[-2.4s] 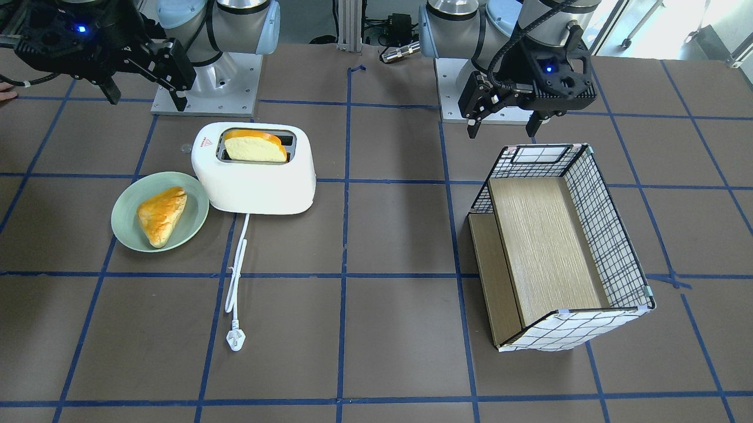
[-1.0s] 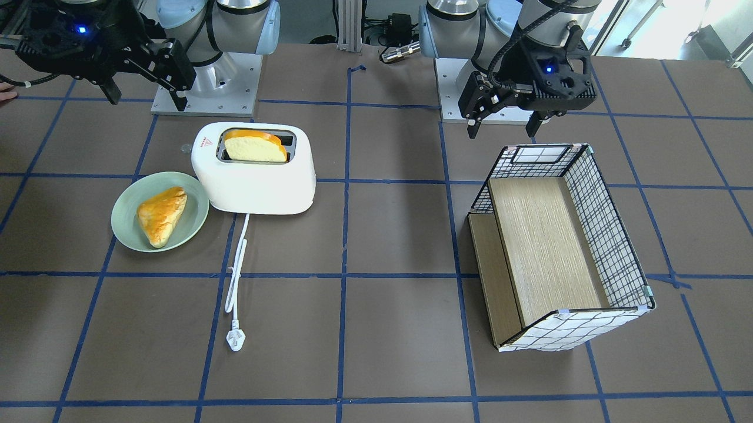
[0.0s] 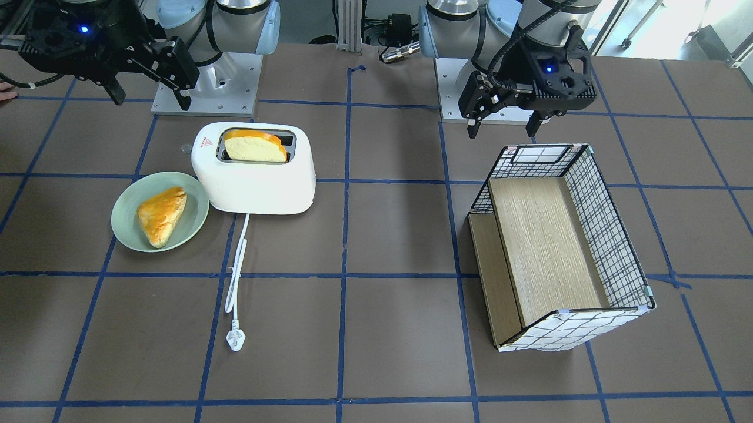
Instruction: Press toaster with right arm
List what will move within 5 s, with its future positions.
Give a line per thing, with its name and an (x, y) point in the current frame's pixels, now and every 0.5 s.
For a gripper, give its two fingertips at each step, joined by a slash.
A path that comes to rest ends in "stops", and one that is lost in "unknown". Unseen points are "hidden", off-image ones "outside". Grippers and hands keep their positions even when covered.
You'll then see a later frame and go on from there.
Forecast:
robot's right gripper: (185, 106)/(125, 101) (184, 106)/(128, 104) (158, 108)/(152, 108) (129, 110)/(129, 110) (144, 114)/(144, 114) (147, 121)/(147, 121) (154, 130)/(154, 130) (142, 135)/(142, 135) (166, 136)/(166, 136) (182, 135)/(182, 135) (185, 135)/(185, 135)

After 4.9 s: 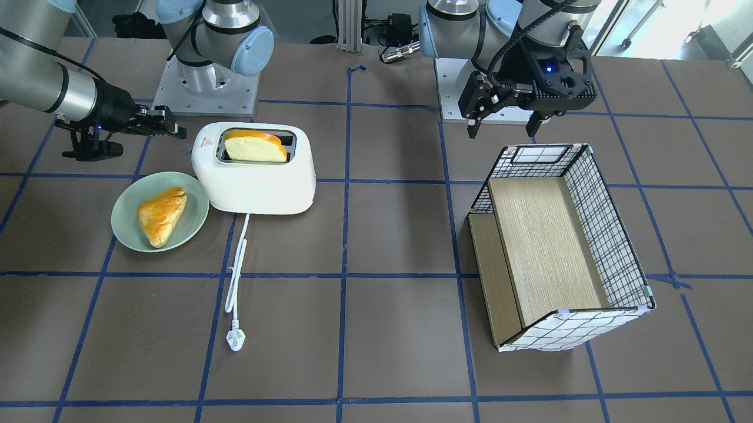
robot's right gripper: (185, 135)/(185, 135) (184, 139)/(184, 139) (186, 141)/(185, 141) (186, 146)/(186, 146) (189, 153)/(189, 153) (186, 153)/(186, 154) (154, 141)/(154, 141) (113, 129)/(81, 128) (95, 116)/(51, 109) (112, 124)/(61, 111) (177, 130)/(124, 115)

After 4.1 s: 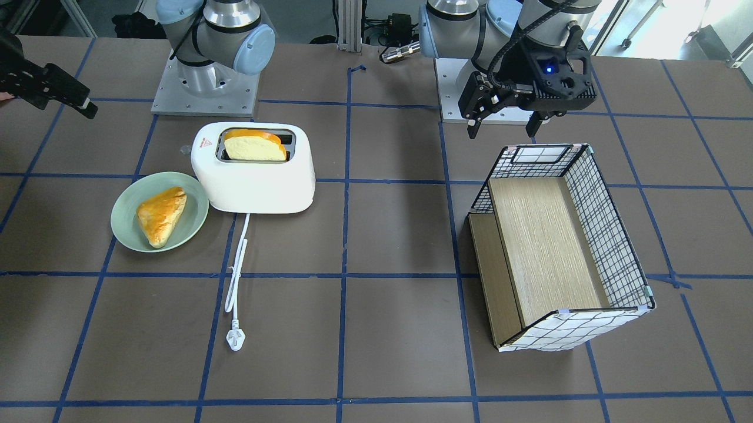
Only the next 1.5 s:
robot's right gripper: (94, 115)/(49, 107) (122, 126)/(70, 113) (187, 130)/(134, 114) (204, 129)/(151, 113)

